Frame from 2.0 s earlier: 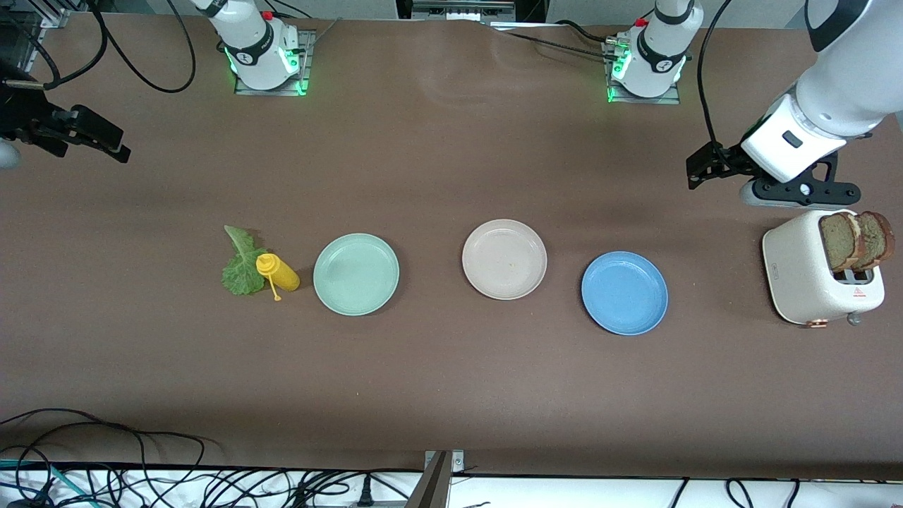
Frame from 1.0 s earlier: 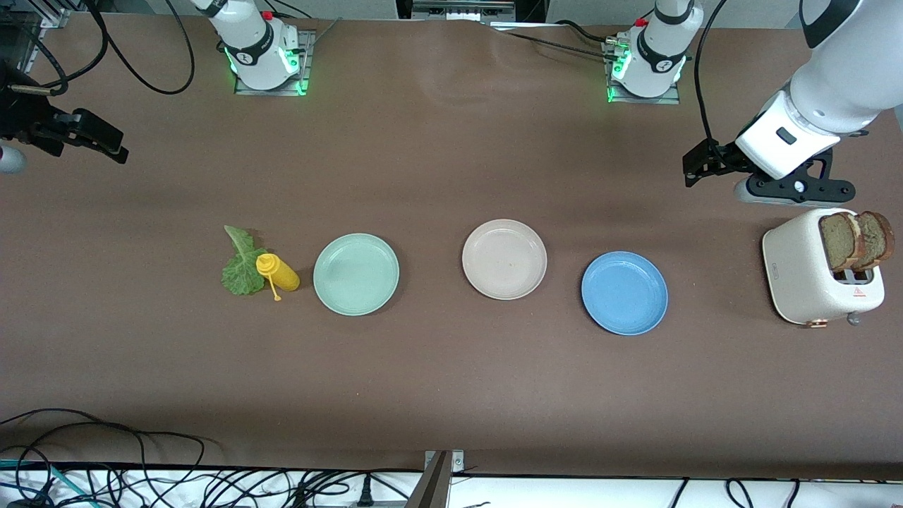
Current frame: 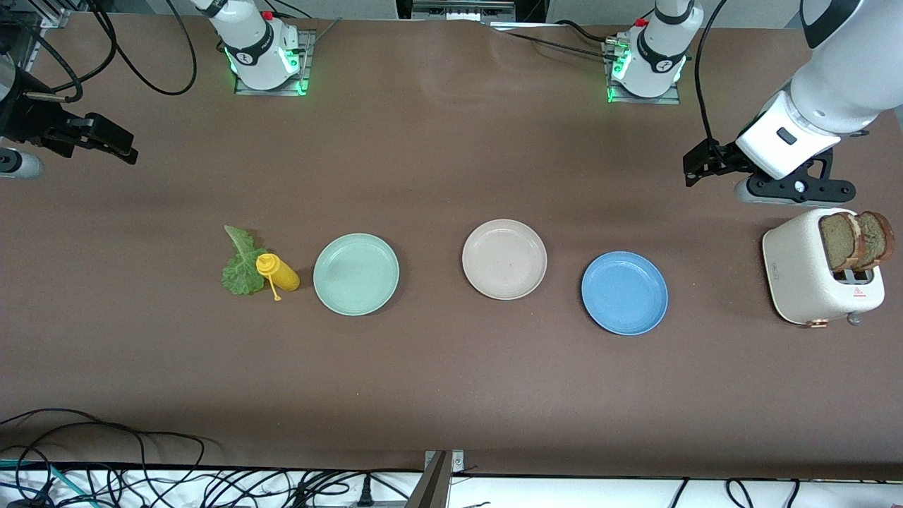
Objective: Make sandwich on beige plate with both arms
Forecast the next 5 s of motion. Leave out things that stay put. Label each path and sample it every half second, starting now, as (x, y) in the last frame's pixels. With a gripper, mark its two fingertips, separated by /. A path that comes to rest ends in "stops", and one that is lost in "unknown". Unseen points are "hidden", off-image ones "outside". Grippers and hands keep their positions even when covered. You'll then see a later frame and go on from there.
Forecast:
robot's right gripper: (74, 152)/(132, 159) (80, 156)/(138, 162) (81, 157)/(139, 163) (82, 157)/(139, 163) (82, 157)/(139, 163) (85, 160)/(142, 166) (90, 161)/(147, 166) (91, 162)/(147, 166) (92, 164)/(149, 168) stops

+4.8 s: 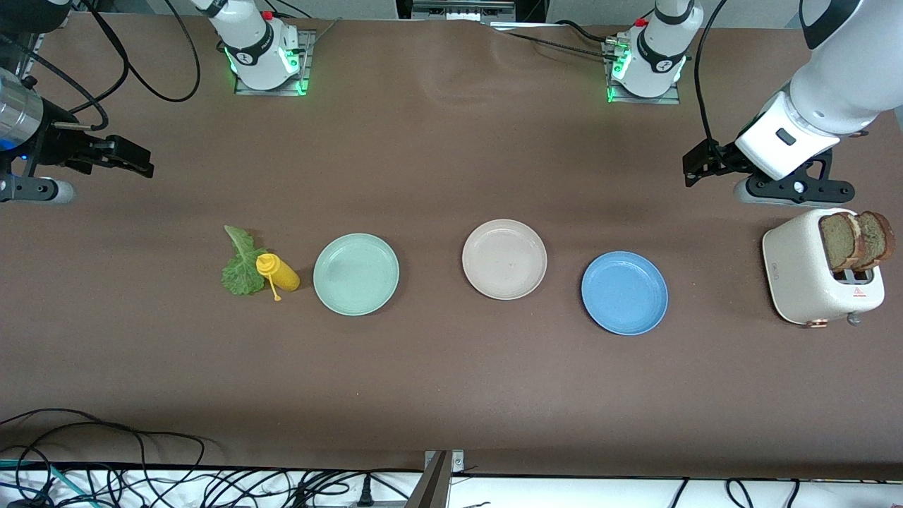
robot's left gripper: (689, 182)/(745, 187) (689, 182)/(745, 187) (689, 182)/(745, 187) (689, 182)/(745, 187) (689, 182)/(745, 187) (687, 185)/(742, 189) (693, 202)/(746, 205) (758, 224)/(808, 217) (786, 225)/(842, 221) (827, 244)/(880, 242) (828, 245)/(874, 241)
robot's right gripper: (93, 169)/(149, 172) (95, 171)/(151, 175) (95, 173)/(151, 176) (107, 185)/(162, 187) (132, 202)/(185, 202) (144, 210)/(195, 208) (143, 216)/(192, 211) (150, 223)/(197, 216) (156, 228)/(201, 219) (155, 234)/(199, 222) (166, 242)/(207, 227)

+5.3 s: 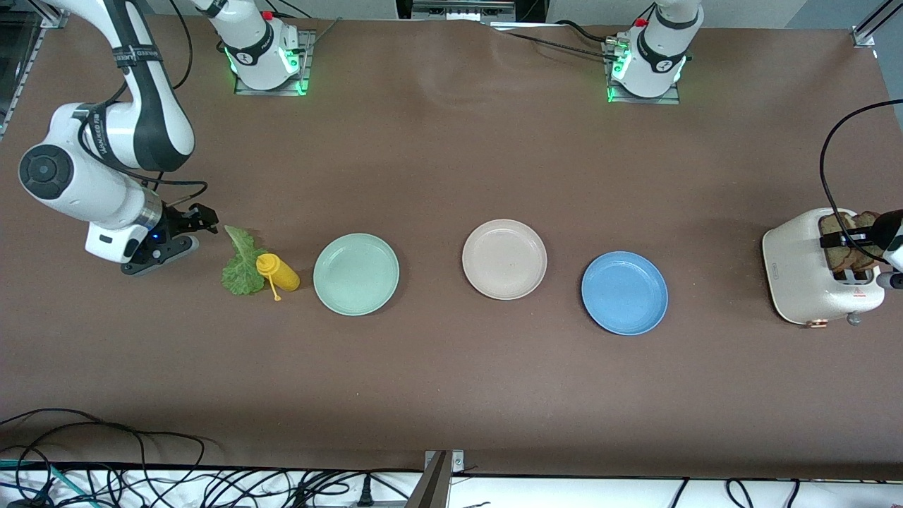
bread slice: (841, 241) (838, 241) (841, 233) (769, 237) (647, 231) (573, 230) (540, 239) (508, 248) (493, 254) stops
green lettuce leaf: (243, 262) (243, 262) (243, 262) (243, 262) (243, 262) (243, 264) (243, 265) (243, 267) (239, 272) (213, 277) (182, 278)
robot's left gripper: (823, 244)/(851, 242) (838, 240)/(845, 240) (855, 225)/(861, 225) (794, 230)/(800, 231) (657, 228)/(661, 230) (568, 233)/(572, 235) (522, 250)/(525, 252) (509, 251)/(511, 253) (507, 254)/(511, 257) (515, 258)/(536, 270) (558, 260)/(587, 277)
robot's right gripper: (172, 248)/(211, 230) (185, 257)/(222, 238) (197, 264)/(231, 245) (205, 261)/(238, 241) (211, 257)/(243, 238) (219, 254)/(250, 235) (224, 252)/(253, 235) (228, 251)/(252, 236) (240, 247)/(241, 246) (208, 252)/(210, 251) (174, 248)/(175, 247)

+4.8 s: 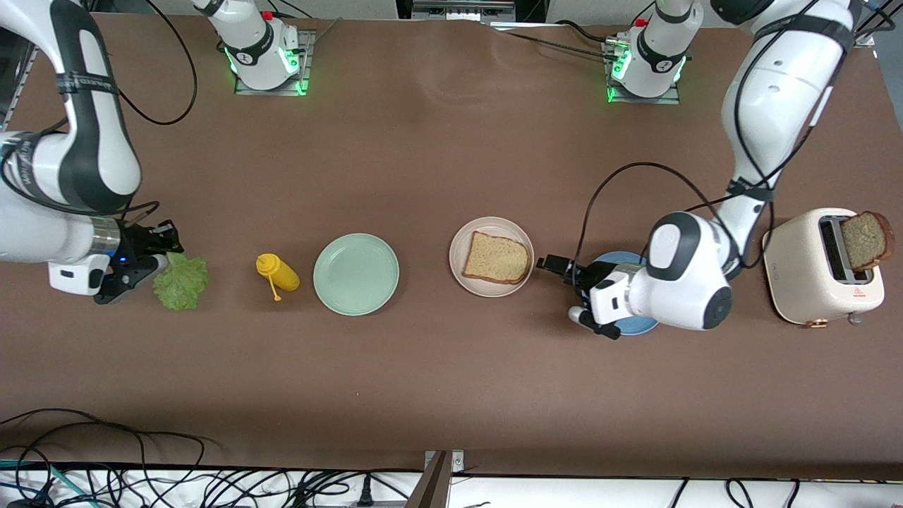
green lettuce leaf: (179, 278) (189, 278) (252, 269) (345, 259) (429, 258) (473, 260) (489, 263) stops
robot's left gripper: (539, 263)/(565, 278) (583, 254)/(618, 272) (641, 250)/(683, 268) (690, 234)/(741, 251) (731, 221)/(788, 233) (735, 210)/(791, 220) (735, 205)/(791, 214) (734, 206)/(790, 212) (739, 207)/(796, 212) (736, 209)/(793, 214) (730, 199)/(785, 205)
robot's right gripper: (177, 249)/(179, 248) (191, 245)/(193, 244) (255, 235)/(257, 234) (355, 222)/(357, 222) (434, 228)/(436, 228) (479, 232)/(481, 232) (495, 242)/(498, 241) (486, 243)/(507, 238) (421, 254)/(463, 252) (363, 253)/(408, 255) (293, 250)/(342, 246)

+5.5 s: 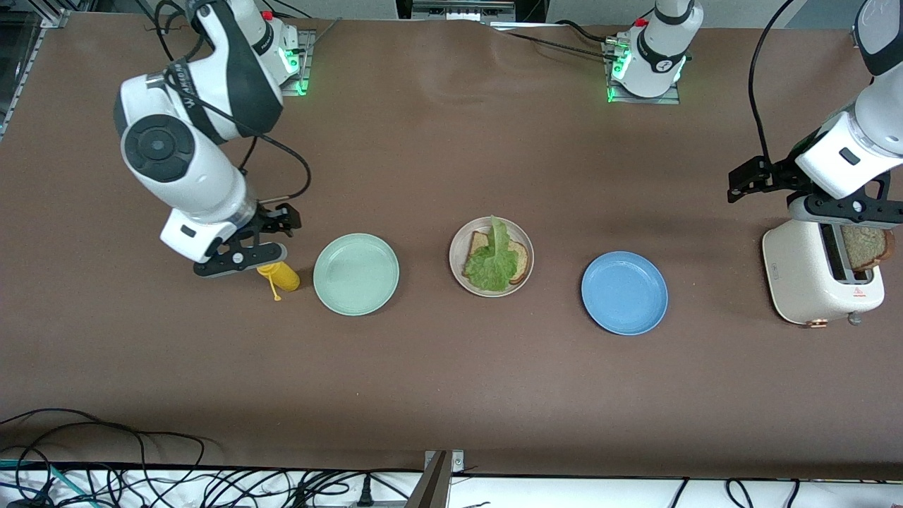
robot's right gripper: (237, 244)/(286, 233) (218, 254)/(261, 233) (212, 261)/(248, 232) (207, 266)/(234, 232) (230, 273)/(250, 238) (246, 275)/(263, 241) (253, 278)/(270, 246) (260, 281)/(277, 249) (267, 284)/(284, 252) (272, 286)/(289, 253) (278, 288)/(294, 255)

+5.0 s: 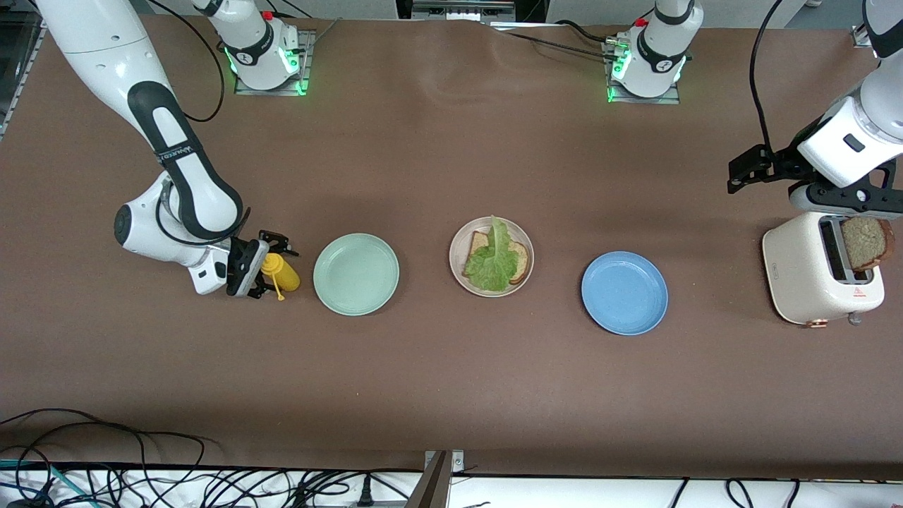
yellow mustard bottle: (281, 272) (285, 271) (287, 275) (296, 267) (304, 260) (315, 249) (342, 227) (376, 222) (397, 222) (413, 221) (412, 219)
robot's left gripper: (731, 189)/(787, 196) (731, 189)/(787, 195) (731, 189)/(787, 195) (731, 189)/(787, 195) (731, 189)/(787, 195) (723, 188)/(777, 194) (724, 188)/(777, 192) (723, 187)/(776, 191) stops
robot's right gripper: (278, 288)/(294, 255) (285, 285)/(296, 262) (289, 283)/(295, 270) (288, 284)/(294, 273) (293, 271)/(301, 260) (301, 251)/(311, 240) (325, 229)/(336, 220) (359, 220)/(371, 212) (382, 213)/(392, 206) (394, 213)/(403, 206) (395, 210)/(404, 203)

